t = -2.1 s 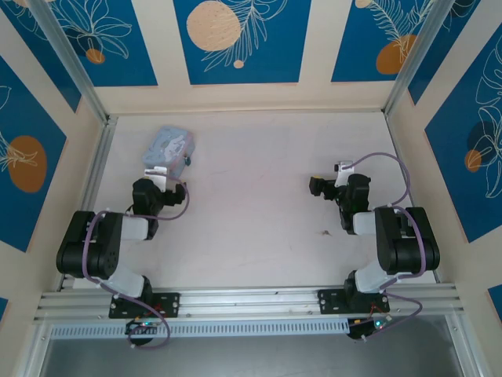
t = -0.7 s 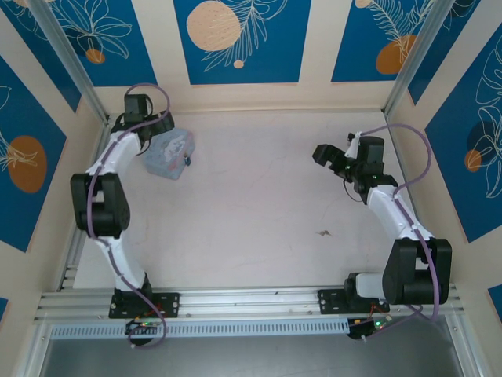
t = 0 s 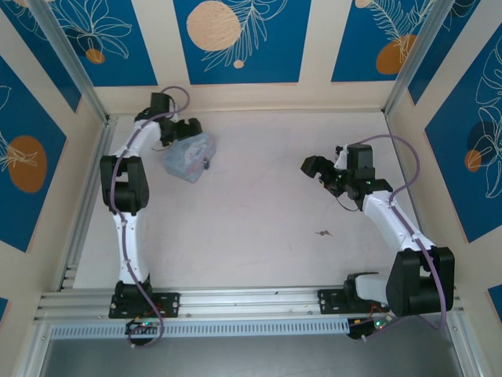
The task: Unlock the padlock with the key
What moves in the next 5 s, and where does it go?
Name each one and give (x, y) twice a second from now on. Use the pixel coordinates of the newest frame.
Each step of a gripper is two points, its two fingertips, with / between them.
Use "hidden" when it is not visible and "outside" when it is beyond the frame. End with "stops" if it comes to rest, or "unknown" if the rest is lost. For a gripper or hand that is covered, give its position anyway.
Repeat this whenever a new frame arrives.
light blue tin box: (189, 157) (290, 192) (305, 196) (283, 200) (263, 204) (254, 206) (252, 202) (253, 195) (253, 194) stops
small teal padlock: (206, 165) (310, 205) (320, 212) (297, 217) (277, 220) (269, 221) (264, 220) (256, 216) (255, 215) stops
robot's left gripper: (179, 140)/(200, 132) (234, 163)/(257, 158) (216, 184)/(240, 178) (222, 192)/(246, 186) (207, 202)/(232, 194) (218, 225)/(241, 215) (226, 212)/(248, 201) (226, 190)/(247, 178) (210, 187)/(230, 175) (229, 217)/(251, 209) (233, 213)/(255, 204)
robot's right gripper: (304, 167)/(320, 179) (306, 172)/(323, 186) (318, 150)/(337, 164) (304, 179)/(323, 192) (269, 182)/(290, 193) (270, 176)/(289, 187) (264, 182)/(282, 193) (262, 189)/(280, 201) (294, 186)/(315, 201) (282, 200)/(297, 211) (272, 194)/(282, 203)

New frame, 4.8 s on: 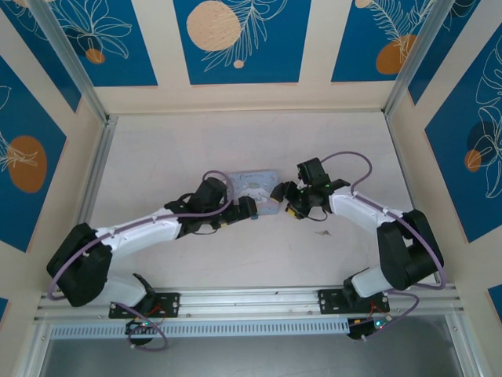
small teal padlock: (255, 215) (249, 210) stops
small metal keys on a ring: (323, 233) (323, 233) (323, 233) (323, 233) (314, 237) (304, 240) (296, 240) (292, 240) (290, 240) (287, 236) (275, 220)
robot's left gripper: (231, 218)/(254, 209) (231, 206)/(253, 196) (231, 204)/(252, 195) (227, 205)/(247, 196) (227, 205)/(247, 196) (226, 205)/(247, 196) (221, 203)/(241, 193) (220, 202)/(240, 192) (219, 202)/(240, 192) (219, 200)/(240, 191) (222, 197)/(242, 188)
robot's right gripper: (274, 198)/(286, 209) (271, 192)/(278, 199) (285, 184)/(298, 195) (313, 212)/(326, 225) (305, 224)/(319, 235) (274, 225)/(289, 234) (285, 228)/(300, 233) (286, 236)/(299, 240) (292, 238)/(294, 238) (290, 234)/(290, 234) (276, 214)/(276, 214)

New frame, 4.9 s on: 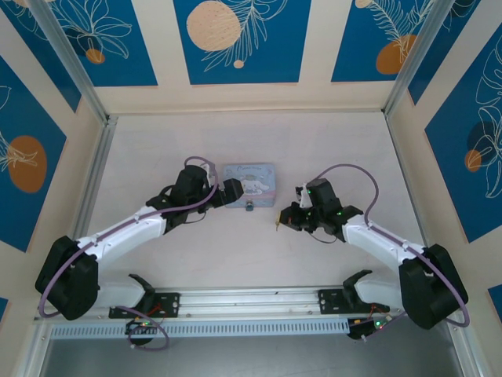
small metal keys on a ring: (278, 223) (265, 207) (263, 206) (261, 205) (261, 205) (261, 200) (262, 190) (264, 181) (266, 181) (265, 181) (256, 187)
robot's left gripper: (218, 196)/(240, 188) (241, 192)/(256, 181) (252, 189)/(260, 183) (258, 190)/(263, 186) (259, 194)/(263, 191) (262, 192)/(262, 192) (261, 183)/(261, 183) (264, 173)/(264, 173) (266, 172)/(266, 172) (266, 172)/(266, 172) (248, 177)/(259, 170)
robot's right gripper: (279, 219)/(279, 219) (266, 202)/(266, 202) (263, 201)/(263, 201) (262, 201)/(263, 201) (262, 201)/(263, 201) (265, 196)/(270, 198) (275, 185)/(280, 188) (264, 184)/(267, 186) (264, 181)/(266, 183) (265, 181)/(265, 181) (259, 189)/(259, 189)

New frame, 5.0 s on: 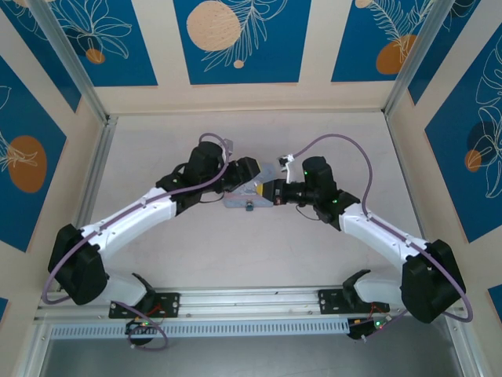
small metal keys on a ring: (256, 187) (253, 192) (253, 191) (251, 190) (250, 191) (254, 183) (255, 174) (252, 170) (250, 168) (247, 166) (246, 165)
robot's left gripper: (248, 177)/(259, 170) (242, 191)/(253, 180) (246, 193)/(255, 184) (252, 189)/(256, 184) (254, 187)/(254, 187) (254, 183)/(254, 183) (253, 164)/(253, 164) (249, 164)/(249, 164) (248, 159)/(248, 159) (244, 158)/(244, 158) (243, 157)/(243, 157)
robot's right gripper: (259, 189)/(259, 189) (258, 195)/(258, 195) (258, 192)/(258, 192) (255, 189)/(255, 189) (254, 191)/(254, 191) (282, 172)/(293, 173) (267, 167)/(270, 171) (262, 166)/(263, 170) (253, 167)/(253, 172) (250, 162)/(249, 167) (247, 157)/(246, 162)

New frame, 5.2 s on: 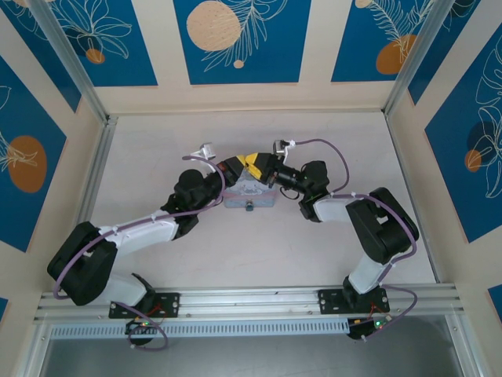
light blue tin box: (249, 185) (249, 185) (249, 185) (249, 185) (249, 185) (249, 185) (249, 185) (249, 185) (252, 181) (255, 179) (256, 178)
small metal keys on a ring: (246, 165) (245, 166) (244, 165) (243, 166) (247, 170) (259, 182) (269, 186) (267, 182) stops
robot's left gripper: (242, 157)/(242, 157) (242, 157)/(242, 157) (242, 157)/(242, 157) (241, 156)/(241, 156) (228, 163)/(239, 155) (220, 175)/(242, 170) (233, 217)/(254, 219) (240, 212)/(259, 216) (248, 206)/(264, 210) (255, 202)/(270, 203) (258, 199)/(271, 199)
robot's right gripper: (246, 158)/(245, 162) (247, 164)/(246, 167) (244, 164)/(244, 167) (244, 165)/(244, 165) (250, 169)/(250, 169) (264, 181)/(264, 181) (273, 184)/(273, 184) (271, 181)/(271, 182) stops

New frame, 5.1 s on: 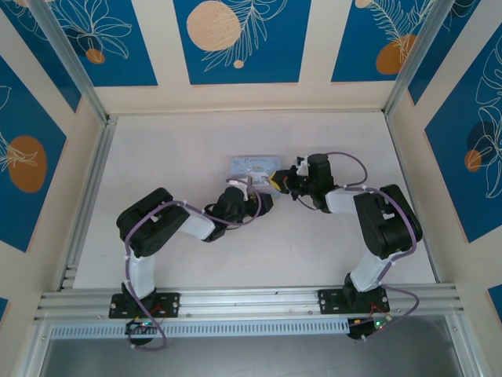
light blue tin box: (256, 177) (257, 177) (257, 176) (257, 176) (257, 176) (257, 176) (257, 175) (253, 175) (247, 181) (250, 184) (251, 184)
small metal keys on a ring: (266, 178) (267, 178) (267, 178) (267, 178) (267, 178) (269, 177) (277, 180) (278, 211) (269, 212) (267, 205) (266, 196)
robot's left gripper: (258, 199)/(271, 197) (260, 197)/(271, 193) (260, 197)/(269, 193) (262, 199)/(270, 195) (261, 198)/(265, 195) (263, 196)/(263, 196) (259, 196)/(259, 196) (253, 192)/(253, 192) (248, 190)/(248, 189) (253, 188)/(253, 187) (253, 187)/(253, 187)
robot's right gripper: (270, 178)/(270, 178) (270, 178)/(270, 178) (270, 177)/(270, 178) (271, 177)/(271, 178) (270, 178)/(270, 178) (271, 177)/(271, 177) (282, 176)/(282, 176) (280, 210)/(280, 211) (271, 210)/(271, 211) (270, 202)/(270, 202) (270, 194)/(270, 194)

